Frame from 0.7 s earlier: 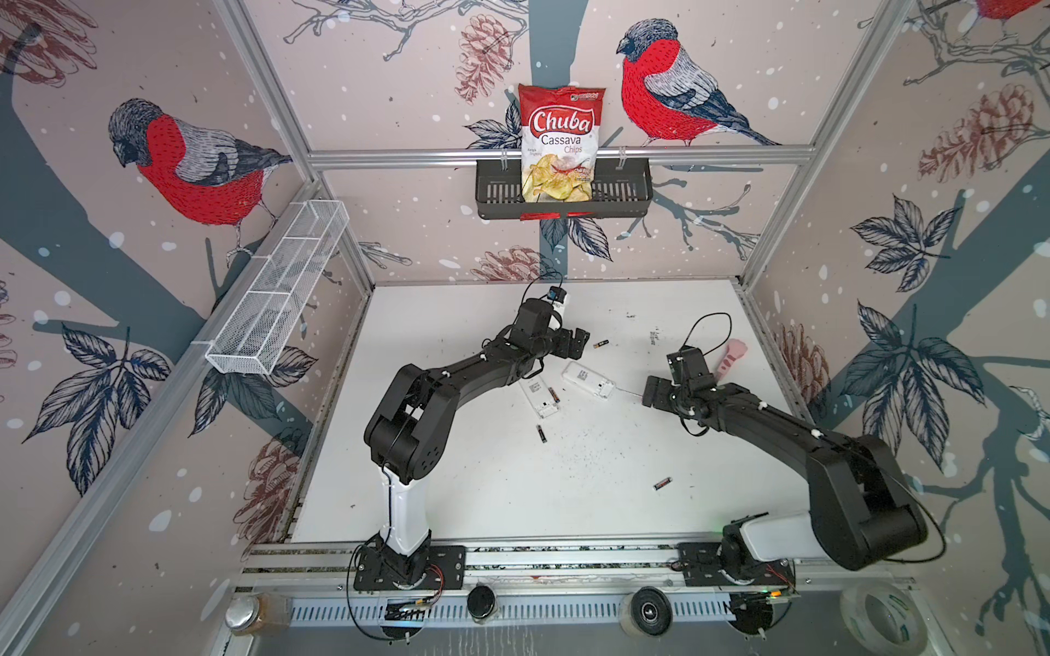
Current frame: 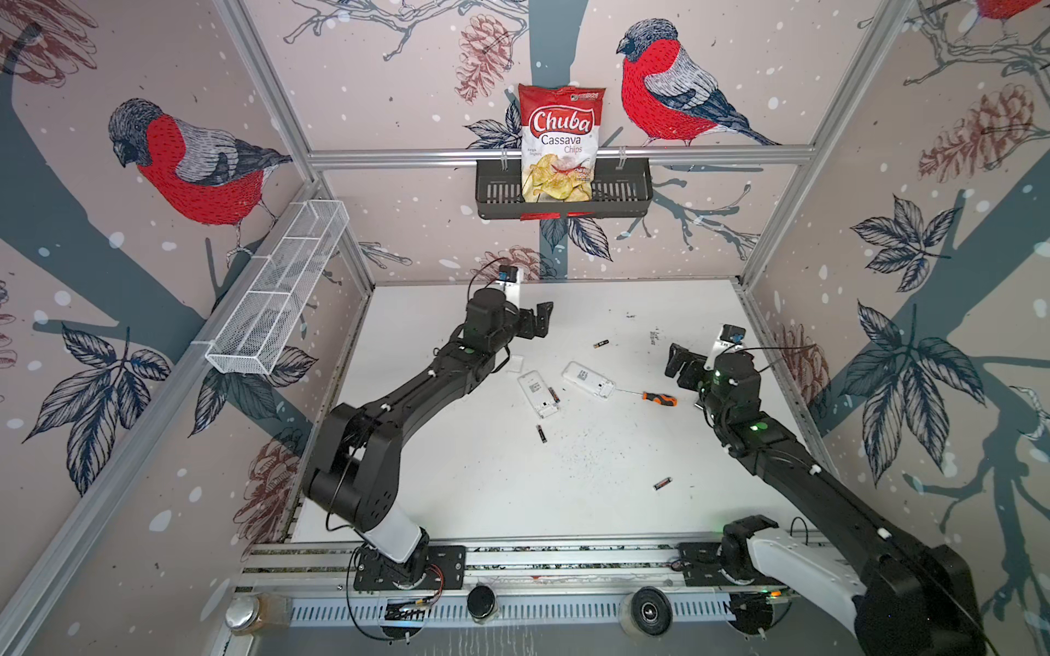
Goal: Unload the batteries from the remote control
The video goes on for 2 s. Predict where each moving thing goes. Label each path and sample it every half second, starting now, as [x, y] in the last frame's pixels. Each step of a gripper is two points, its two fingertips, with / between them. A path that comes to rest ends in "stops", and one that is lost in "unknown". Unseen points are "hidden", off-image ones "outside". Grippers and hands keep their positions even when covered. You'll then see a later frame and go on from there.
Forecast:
robot's left gripper: [515, 298]/[551, 304] [418, 331]/[459, 324] [397, 368]/[438, 362] [388, 379]/[429, 369] [389, 378]/[429, 367]
robot's right gripper: [673, 346]/[714, 357] [699, 355]/[743, 369] [709, 370]/[754, 384] [724, 368]/[767, 385] [703, 376]/[746, 388]

